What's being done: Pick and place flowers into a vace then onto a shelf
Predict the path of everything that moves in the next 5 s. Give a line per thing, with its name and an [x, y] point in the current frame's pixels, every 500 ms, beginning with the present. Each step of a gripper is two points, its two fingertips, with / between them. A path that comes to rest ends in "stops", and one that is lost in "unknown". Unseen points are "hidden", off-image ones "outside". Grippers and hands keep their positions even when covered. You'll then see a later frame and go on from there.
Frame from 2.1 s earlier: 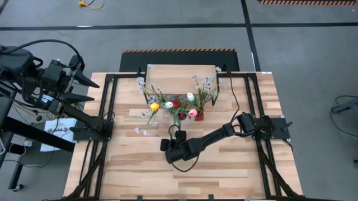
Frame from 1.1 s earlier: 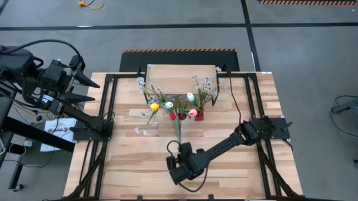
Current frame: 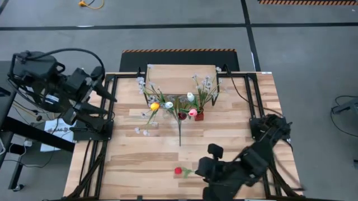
red tulip: [197, 174] [208, 173] [208, 173] [208, 173] [208, 173] [208, 173] [208, 173] [208, 173] [208, 174] stops
robot's left gripper: [116, 102]/[110, 113] [117, 99]/[111, 110] [117, 100]/[111, 111] [116, 102]/[110, 113] [116, 104]/[109, 115] [116, 104]/[110, 114] [117, 99]/[111, 109] [119, 111]/[113, 121] [125, 120]/[119, 130] stops
robot's right gripper: [196, 172]/[196, 172] [210, 166]/[210, 166] [207, 183]/[209, 176] [204, 183]/[206, 177] [202, 184]/[204, 177] [213, 145]/[216, 140] [214, 163]/[215, 159] [210, 178]/[211, 173] [211, 181]/[212, 176] [213, 184]/[215, 180] [214, 183]/[216, 180]

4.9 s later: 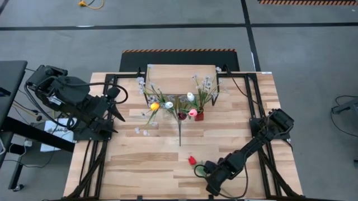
red tulip: [208, 176] [208, 176] [208, 176] [208, 175] [209, 164] [204, 166] [191, 162] [176, 146] [164, 126] [160, 121] [159, 119]
robot's left gripper: [124, 123]/[118, 133] [124, 123]/[118, 133] [124, 123]/[118, 133] [124, 123]/[118, 133] [124, 123]/[118, 133] [124, 124]/[117, 134] [123, 124]/[117, 134] [129, 122]/[122, 133] [140, 113]/[135, 125] [163, 117]/[157, 129] [168, 120]/[162, 132]
robot's right gripper: [214, 183]/[216, 179] [213, 184]/[214, 181] [212, 185]/[214, 180] [212, 177]/[212, 176] [211, 169]/[211, 169] [208, 172]/[208, 172] [204, 181]/[204, 181] [182, 149]/[182, 149] [168, 130]/[168, 130] [163, 124]/[163, 124] [163, 124]/[163, 124]

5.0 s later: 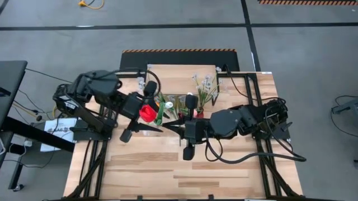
red tulip: [159, 119] [146, 110] [134, 100] [125, 91] [129, 88] [132, 84] [139, 85] [146, 87] [152, 89] [154, 91] [157, 92]
robot's left gripper: [168, 120]/[162, 132] [165, 122]/[162, 129] [162, 124]/[162, 124] [130, 88]/[130, 88] [128, 84]/[128, 84] [138, 88]/[138, 88] [156, 84]/[156, 84] [158, 91]/[158, 91] [155, 91]/[155, 91] [157, 95]/[157, 95] [158, 93]/[158, 93]
robot's right gripper: [163, 124]/[163, 124] [163, 125]/[163, 125] [163, 125]/[164, 122] [165, 120]/[167, 110] [182, 87]/[187, 83] [182, 71]/[183, 67] [201, 53]/[202, 49] [213, 57]/[213, 56] [213, 62]/[213, 61] stops

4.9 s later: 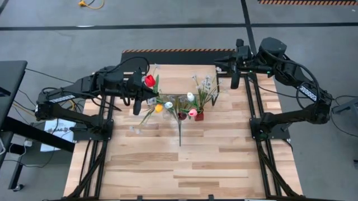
bouquet of yellow and white tulips with pale blossoms: [157, 106] [173, 97] [172, 101] [172, 102] [164, 109] [162, 109] stops
robot's left gripper: [159, 94]/[159, 94] [161, 95]/[161, 95] [160, 95]/[160, 95] [159, 96]/[159, 96] [155, 96]/[155, 96] [151, 92]/[151, 92] [154, 90]/[154, 90] [155, 92]/[155, 92] [162, 97]/[162, 97] stops

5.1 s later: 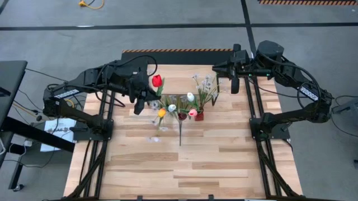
red tulip: [161, 92] [156, 90] [151, 87] [148, 84] [149, 84] [152, 87] [149, 90] [150, 92] [147, 89] [154, 93] [153, 91]
robot's left gripper: [160, 98]/[160, 98] [161, 95]/[161, 95] [156, 96]/[156, 96] [147, 87]/[147, 87] [153, 88]/[153, 88] [157, 92]/[157, 92] [154, 96]/[154, 96] [154, 97]/[154, 97] [151, 93]/[151, 93] [157, 97]/[157, 97] [155, 95]/[155, 95]

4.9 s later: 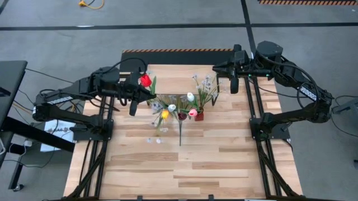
red tulip: [153, 92] [150, 88] [160, 92] [161, 92] [162, 93] [164, 95] stops
robot's left gripper: [156, 96]/[156, 96] [152, 91]/[152, 91] [161, 96]/[161, 97] [163, 98]/[163, 98] [164, 97]/[164, 97] [165, 97]/[165, 97] [165, 99]/[165, 99] [162, 100]/[162, 100] stops

